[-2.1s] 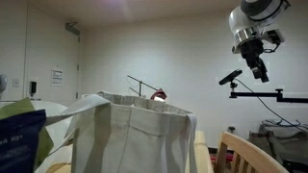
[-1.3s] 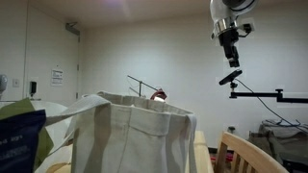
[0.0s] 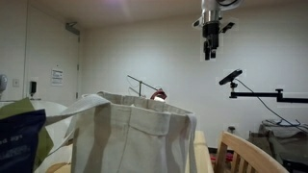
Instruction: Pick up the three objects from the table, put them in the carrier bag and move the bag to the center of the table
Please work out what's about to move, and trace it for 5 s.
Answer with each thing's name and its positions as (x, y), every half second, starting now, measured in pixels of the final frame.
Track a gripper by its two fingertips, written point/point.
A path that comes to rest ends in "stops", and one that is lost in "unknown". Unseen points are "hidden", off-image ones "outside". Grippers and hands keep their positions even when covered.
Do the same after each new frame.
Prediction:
gripper: (206, 60)/(212, 58) (197, 61)/(209, 59) (190, 63)/(207, 62) (189, 65)/(206, 64) (184, 77)/(202, 76) (175, 92)/(193, 89) (175, 95)/(192, 93) (167, 114)/(186, 111) (155, 122)/(173, 122) (144, 129)/(165, 128) (139, 124)/(161, 124)

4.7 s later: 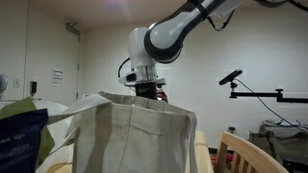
gripper: (139, 128)/(162, 128) (145, 125)/(166, 125) (147, 126)/(168, 125) (149, 140)/(171, 138) (153, 147)/(175, 146) (153, 147)/(175, 146) (149, 141)/(171, 140) (149, 140)/(170, 141) (149, 144)/(170, 146) (152, 153)/(174, 155) (156, 155)/(179, 158)

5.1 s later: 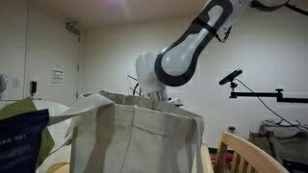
cream carton with leaf print: hidden hidden hidden hidden hidden (147, 96) (133, 69) (122, 60) (131, 84) (143, 115) hidden
white canvas carrier bag: (135, 137) (135, 137) (135, 137) (135, 137) (135, 137) (135, 137) (135, 137) (135, 137) (135, 137) (137, 138) (141, 138)
gripper: (157, 156)/(180, 158) (158, 156)/(180, 158) (160, 155)/(177, 157) (160, 148)/(171, 150) (155, 124)/(166, 126) (152, 86)/(161, 88) (137, 55)/(150, 60) (123, 36)/(140, 43) (133, 68)/(152, 72) (146, 111)/(164, 112) (140, 118)/(171, 119)

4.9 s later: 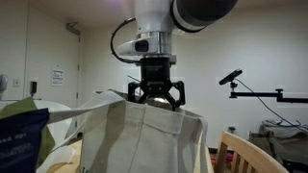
gripper: (141, 119)/(171, 120) (136, 109)/(166, 111) (134, 72)/(167, 76) (150, 60)/(177, 64) (162, 83)/(182, 85) (165, 99)/(182, 101) (167, 101)/(185, 103) (178, 105)/(197, 105) (177, 103)/(194, 103) (176, 105)/(194, 104) (170, 102)/(187, 99)

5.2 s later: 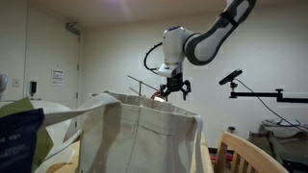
gripper: (167, 102)/(183, 99) (156, 106)/(171, 103) (152, 112)/(166, 109) (153, 108)/(158, 107) (153, 108)/(158, 107) (154, 109)/(154, 109) (145, 111)/(145, 111) (144, 119)/(144, 119) (146, 121)/(146, 121) (146, 117)/(146, 117) (148, 119)/(149, 119)

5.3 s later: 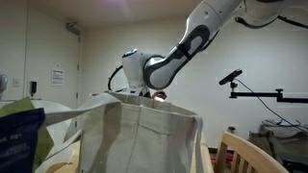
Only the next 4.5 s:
gripper: (148, 118)/(149, 118) (149, 119)/(149, 119) (155, 125)/(155, 125) (157, 125)/(157, 125) (156, 124)/(156, 124) (154, 125)/(154, 125) (152, 126)/(153, 126) (152, 126)/(152, 126) (151, 125)/(151, 125) (148, 125)/(148, 125)

